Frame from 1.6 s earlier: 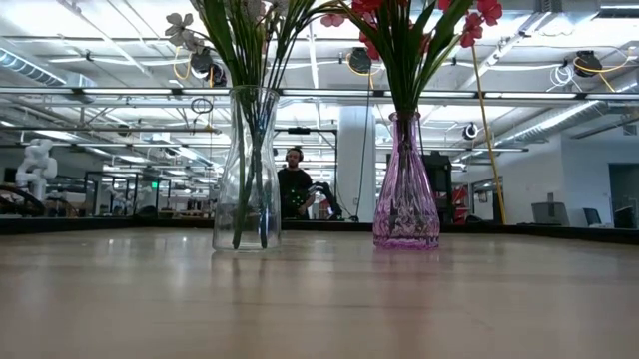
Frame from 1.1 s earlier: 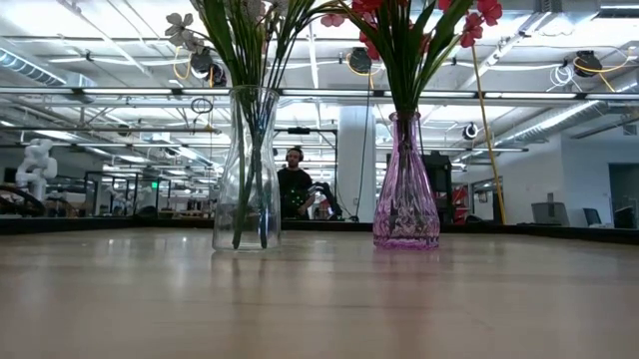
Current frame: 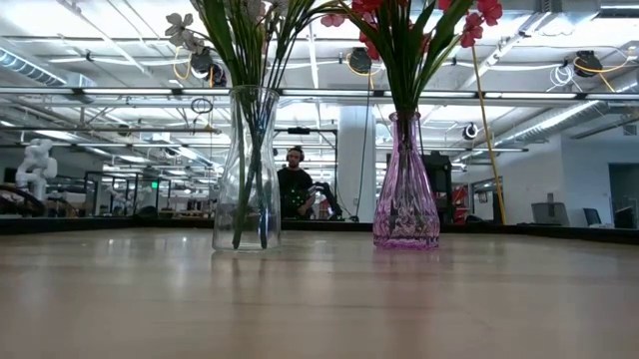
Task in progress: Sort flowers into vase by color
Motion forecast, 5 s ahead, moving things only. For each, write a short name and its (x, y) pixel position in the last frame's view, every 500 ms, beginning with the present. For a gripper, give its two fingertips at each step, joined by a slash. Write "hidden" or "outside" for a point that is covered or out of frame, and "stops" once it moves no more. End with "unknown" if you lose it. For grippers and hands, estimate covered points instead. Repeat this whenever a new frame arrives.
flower bunch with thick green stem: hidden hidden hidden hidden hidden (335, 45) (360, 52) hidden hidden hidden (312, 80)

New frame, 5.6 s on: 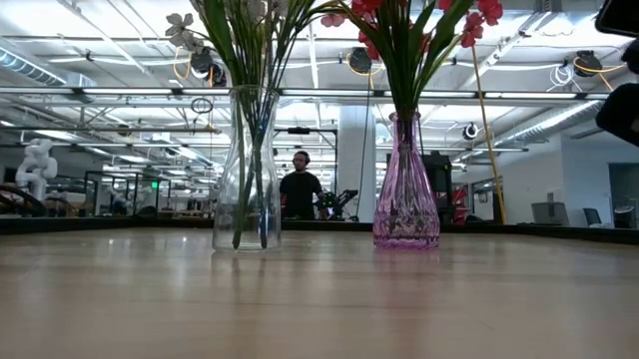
flower bunch with thick green stem: (270, 50) (259, 62) (263, 71) (284, 74) (288, 72) stops
clear glass vase: (249, 175) (249, 175) (265, 176) (300, 178) (310, 175) stops
white flowers with green leaves: (248, 72) (245, 69) (253, 68) (272, 67) (276, 66) (280, 67) stops
robot's left gripper: outside outside outside (289, 11)/(293, 9) outside outside outside outside outside outside outside
robot's right gripper: (635, 54)/(635, 55) (571, 74)/(571, 74) (568, 75)/(568, 75) (575, 77)/(575, 77) (575, 80)/(575, 80) (575, 80)/(575, 80) (574, 80)/(574, 80) (573, 75)/(573, 75) (573, 84)/(573, 84) (575, 95)/(575, 95) (575, 100)/(575, 100)

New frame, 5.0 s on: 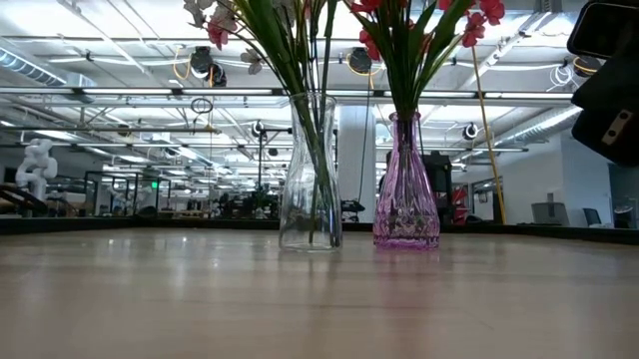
robot's left gripper: outside (201, 93)/(176, 56) (199, 117)/(181, 95) (189, 103)/(173, 81) (159, 92)/(140, 69) stops
robot's right gripper: (575, 100)/(575, 100) (573, 90)/(573, 90) (572, 87)/(572, 87) (558, 88)/(558, 88) (559, 87)/(559, 88) (558, 90)/(558, 90) (524, 100)/(524, 100) (500, 123)/(500, 123) (470, 106)/(470, 106) (497, 96)/(497, 96) (508, 99)/(508, 99)

